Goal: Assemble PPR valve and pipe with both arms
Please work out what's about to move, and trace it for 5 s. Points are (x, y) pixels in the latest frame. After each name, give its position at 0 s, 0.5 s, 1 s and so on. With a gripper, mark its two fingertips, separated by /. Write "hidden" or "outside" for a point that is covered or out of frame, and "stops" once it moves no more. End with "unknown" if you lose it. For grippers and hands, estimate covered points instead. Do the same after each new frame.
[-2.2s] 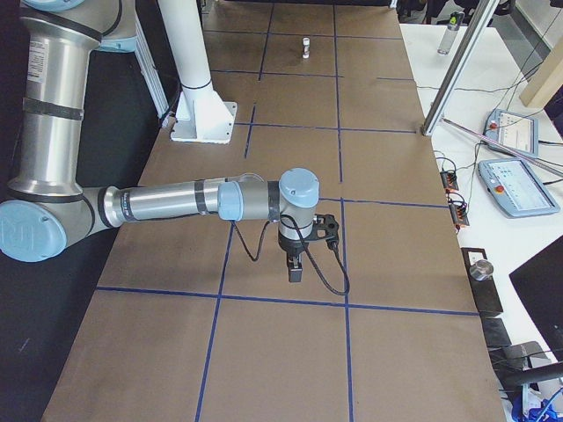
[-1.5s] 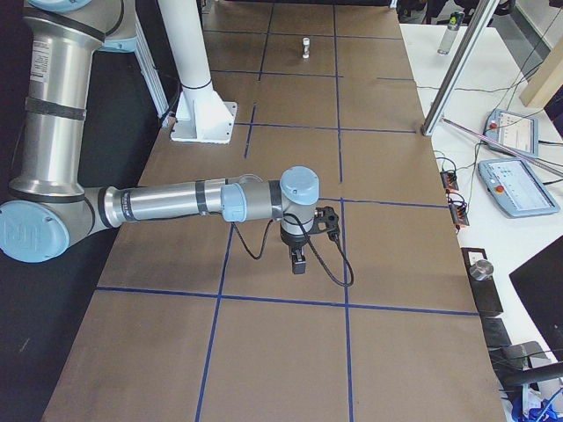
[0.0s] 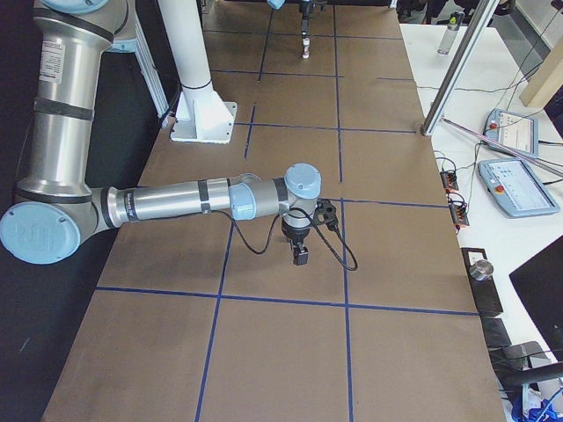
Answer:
white PPR valve: (306, 47) (306, 47) (306, 47) (306, 47) (306, 47) (310, 46) (312, 51) (304, 75) (301, 93) (300, 106) (300, 111)
robot's left gripper: (302, 35)/(301, 41) (302, 39)/(300, 47) (302, 41)/(301, 48) (302, 43)/(301, 48) (303, 44)/(302, 47) (305, 42)/(304, 45) (310, 45)/(309, 48) (300, 70)/(300, 73) (297, 89)/(297, 93) (296, 101)/(297, 105) (295, 107)/(295, 112)

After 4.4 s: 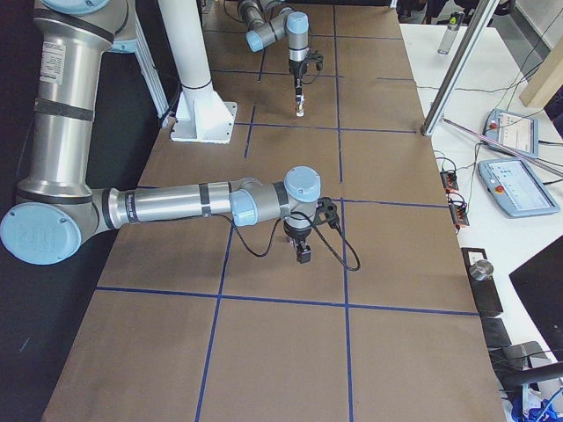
white PPR valve: (300, 105) (300, 110) (300, 115) stops
robot's left gripper: (297, 99)/(297, 103) (295, 106)/(295, 110) (296, 110)/(297, 115) (296, 112)/(297, 116) (295, 112)/(296, 117) (295, 108)/(296, 119) (294, 102)/(295, 113) (293, 86)/(293, 95) (302, 67)/(304, 75) (307, 58)/(307, 66) (307, 57)/(307, 66)
robot's right gripper: (291, 233)/(301, 259) (291, 233)/(301, 258) (290, 234)/(299, 259) (290, 234)/(299, 259) (290, 234)/(299, 259) (290, 232)/(299, 257) (289, 230)/(298, 255) (292, 222)/(299, 248) (290, 224)/(295, 250) (284, 233)/(288, 258) (287, 226)/(291, 249)

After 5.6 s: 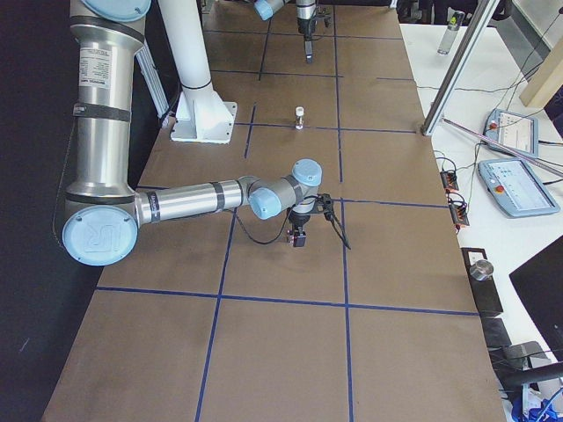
small metal pipe fitting: (291, 236) (291, 236) (294, 221) (297, 207) (301, 174) (306, 129) (307, 109) (304, 106) (302, 103) stops
robot's right gripper: (292, 224)/(296, 245) (291, 227)/(294, 245) (291, 231)/(293, 242) (293, 219)/(295, 226) (308, 164)/(309, 170) (307, 119)/(306, 124) (306, 99)/(304, 104) (304, 95)/(302, 99) (302, 99)/(299, 102) stops

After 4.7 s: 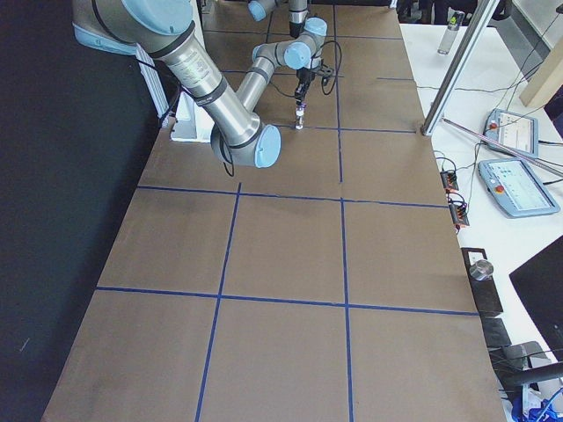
robot's left gripper: (297, 59)/(297, 68) (297, 59)/(297, 68) (297, 58)/(297, 67) (296, 57)/(295, 66) (304, 43)/(301, 53) (312, 17)/(306, 25) outside/(304, 6) outside/(299, 2) stops
robot's right gripper: (301, 101)/(298, 105) (301, 99)/(296, 106) (302, 96)/(296, 106) (298, 105)/(292, 122) (306, 136)/(304, 155) (309, 183)/(312, 206) (305, 239)/(312, 267) (307, 270)/(316, 301) (309, 261)/(319, 291) (308, 259)/(318, 288) (306, 258)/(316, 287)

